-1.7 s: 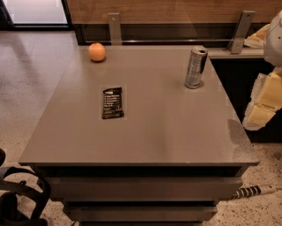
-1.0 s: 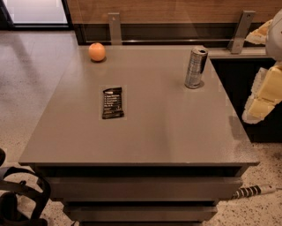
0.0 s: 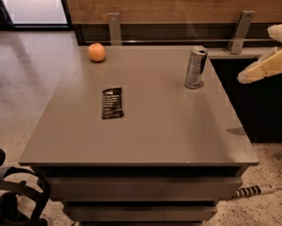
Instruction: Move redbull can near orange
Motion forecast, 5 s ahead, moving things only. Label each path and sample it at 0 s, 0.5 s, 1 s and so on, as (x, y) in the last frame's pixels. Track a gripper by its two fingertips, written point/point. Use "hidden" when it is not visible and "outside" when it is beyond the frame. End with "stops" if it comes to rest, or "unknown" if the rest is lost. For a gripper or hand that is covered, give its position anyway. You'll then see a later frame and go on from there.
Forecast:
robot gripper: (241, 79)/(269, 31) (230, 77)/(258, 34) (219, 74)/(248, 37) (208, 72)/(237, 39) (199, 70)/(227, 42) (195, 70)/(223, 45) (192, 73)/(219, 47) (190, 76)/(216, 50) (187, 79)/(210, 53) (186, 73)/(203, 57) (186, 70)/(200, 58)

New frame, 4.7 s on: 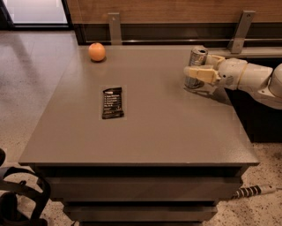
silver Red Bull can: (196, 68) (195, 68) (194, 68) (190, 60) (179, 36) (157, 32) (138, 32) (123, 32) (115, 36) (114, 42) (116, 48)
robot gripper: (185, 71)/(201, 58) (186, 70)/(199, 58) (186, 69)/(198, 59) (182, 61)/(194, 51) (169, 38)/(184, 28) (148, 33)/(161, 24) (129, 32)/(142, 24) (114, 33)/(127, 25) (106, 37)/(118, 29) (105, 42)/(117, 34) (107, 48)/(119, 40)

